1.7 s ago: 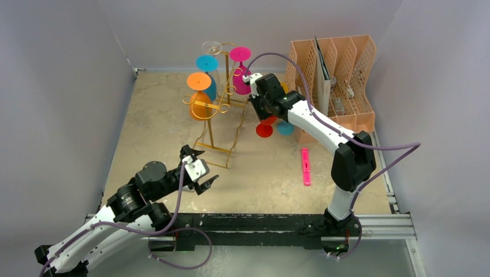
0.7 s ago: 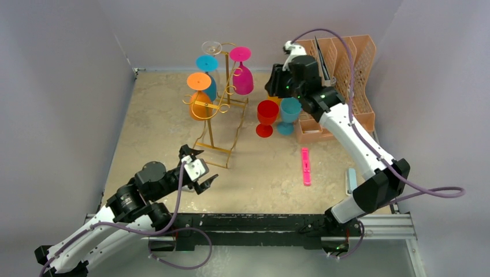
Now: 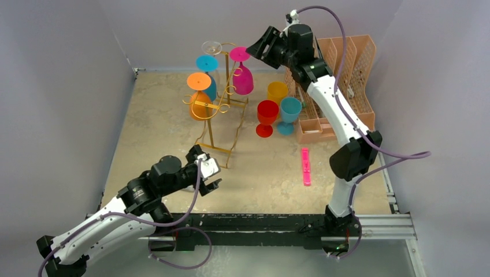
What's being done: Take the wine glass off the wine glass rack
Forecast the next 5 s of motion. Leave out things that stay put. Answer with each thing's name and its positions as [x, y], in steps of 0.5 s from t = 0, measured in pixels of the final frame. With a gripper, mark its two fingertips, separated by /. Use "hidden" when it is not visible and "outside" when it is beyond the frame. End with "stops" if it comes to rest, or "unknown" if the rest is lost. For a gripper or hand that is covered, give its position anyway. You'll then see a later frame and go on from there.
magenta wine glass: [241, 73] [241, 75] [242, 75] [249, 71] [255, 67] [256, 68] [259, 68] [262, 68] [272, 101] [273, 136] [268, 144]
robot's left gripper: [210, 155]/[221, 178] [211, 155]/[221, 180] [210, 154]/[221, 179] [210, 154]/[221, 179] [210, 154]/[221, 179] [209, 153]/[221, 178] [209, 153]/[221, 178] [205, 150]/[219, 174] [196, 147]/[216, 165] [199, 147]/[219, 162] [215, 151]/[231, 166]
robot's right gripper: [247, 50]/[258, 56] [245, 49]/[254, 54] [245, 51]/[250, 54] [249, 49]/[249, 49] [249, 48]/[249, 48] [251, 46]/[251, 46] [253, 45]/[253, 45] [260, 46]/[260, 46] [273, 84]/[273, 84] [273, 126]/[273, 126] [265, 147]/[265, 147]

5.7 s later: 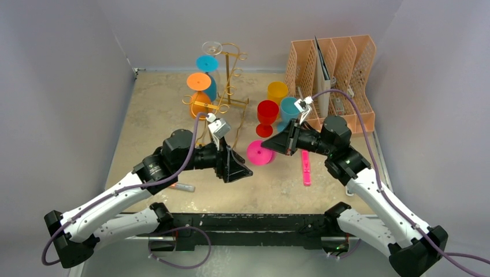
magenta wine glass: [261, 153] [258, 152] [254, 151] [254, 151] [255, 156] [254, 151] [252, 151] [249, 160] [247, 168] [247, 171] [247, 172]
robot's left gripper: [246, 161]/[252, 172] [246, 158]/[252, 165] [252, 157]/[254, 159] [252, 160]/[252, 161] [254, 162]/[255, 164] [258, 165]/[258, 167] [257, 168]/[257, 169] [242, 191]/[241, 192] [233, 199]/[233, 200] stops
robot's right gripper: [262, 143]/[262, 143] [259, 142]/[259, 142] [258, 145]/[258, 145] [257, 148]/[258, 147] [258, 150]/[258, 150] [257, 151]/[257, 151] [260, 155]/[261, 149] [271, 141]/[283, 138] [260, 144]/[270, 140] [249, 144]/[253, 145] [249, 147]/[254, 149]

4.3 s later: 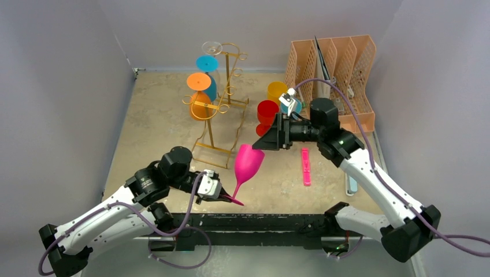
robot's left gripper: [232, 199]/[232, 201] [231, 202]/[231, 203] [231, 199]/[230, 200] [231, 198]/[231, 199] [232, 199]/[231, 200] [231, 199]/[230, 200] [230, 199]/[230, 201] [230, 197]/[230, 198] [230, 196]/[230, 197] [227, 193]/[227, 194] [225, 190]/[225, 191]
robot's right gripper: [253, 146]/[259, 145] [249, 147]/[252, 149] [248, 145]/[253, 148] [246, 149]/[248, 150] [244, 151]/[246, 152] [246, 155]/[248, 156] [246, 157]/[250, 160] [248, 147]/[253, 151] [242, 147]/[249, 151] stops

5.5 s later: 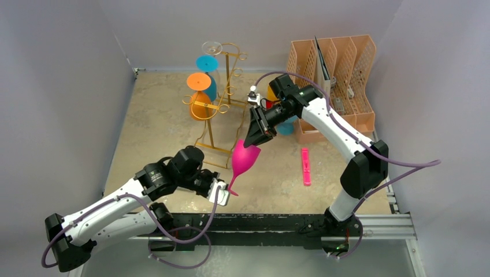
magenta wine glass: [243, 162] [245, 164] [249, 168] [265, 168] [283, 157] [287, 147] [291, 137] stops
robot's left gripper: [227, 188]/[226, 189] [227, 187]/[227, 188] [229, 183]/[226, 195] [228, 178]/[224, 202] [216, 158]/[224, 182] [195, 145]/[214, 167] [194, 145]/[213, 166] [186, 144]/[207, 162] [173, 143]/[199, 154] [175, 134]/[202, 145] [171, 102]/[202, 114]
robot's right gripper: [244, 146]/[246, 147] [245, 149]/[245, 149] [249, 155]/[249, 155] [261, 157]/[261, 157] [284, 147]/[284, 147] [284, 137]/[284, 137] [283, 134]/[283, 134] [283, 133]/[285, 132] [280, 131]/[290, 127] [279, 136]/[289, 135] [276, 141]/[286, 140]

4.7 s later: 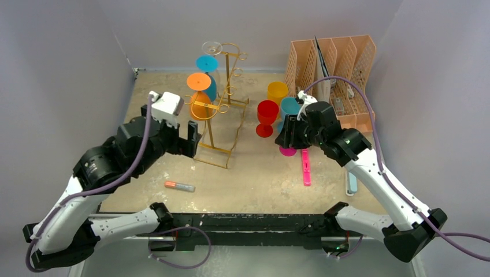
orange wine glass: [200, 97] [200, 97] [200, 97] [200, 97] [200, 97] [198, 93] [192, 86] [190, 85] [188, 82] [185, 80] [180, 75]
robot's left gripper: [171, 123]/[200, 134] [165, 82]/[195, 88] [172, 75]/[189, 75] [184, 77]/[193, 76] [190, 79]/[195, 79] [193, 80]/[195, 79] [194, 76]/[195, 76] [190, 76]/[190, 76] [185, 71]/[186, 70] [182, 69]/[182, 69] [177, 64]/[177, 64]
robot's right gripper: [276, 140]/[287, 139] [275, 141]/[285, 140] [270, 143]/[279, 142] [266, 145]/[275, 145] [249, 157]/[257, 154] [239, 167]/[248, 161] [231, 173]/[239, 167] [220, 178]/[228, 170] [213, 177]/[221, 170] [209, 177]/[218, 170] [218, 168]/[227, 161]

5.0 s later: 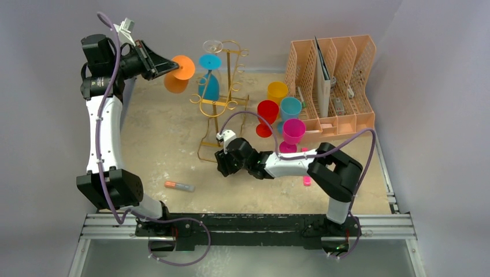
orange wine glass: [179, 74] [176, 74] [181, 98] [191, 127] [219, 159] [228, 164] [228, 165] [226, 165] [225, 165] [227, 165] [229, 166]
robot's left gripper: [177, 64]/[177, 64] [175, 66]/[175, 66] [173, 84]/[174, 84] [188, 124]/[189, 124] [216, 156]/[216, 157] [225, 162]/[225, 162] [225, 166]/[225, 166] [224, 164]/[224, 165] [224, 162]/[224, 163] [227, 160]/[227, 160] [227, 159]/[229, 160]
robot's right gripper: [219, 167]/[228, 161] [219, 164]/[228, 158] [225, 169]/[233, 163] [239, 170]/[248, 164] [249, 161]/[263, 154] [244, 168]/[257, 161] [230, 160]/[239, 157] [241, 156]/[250, 151] [232, 167]/[239, 163] [229, 163]/[233, 161] [232, 160]/[232, 160]

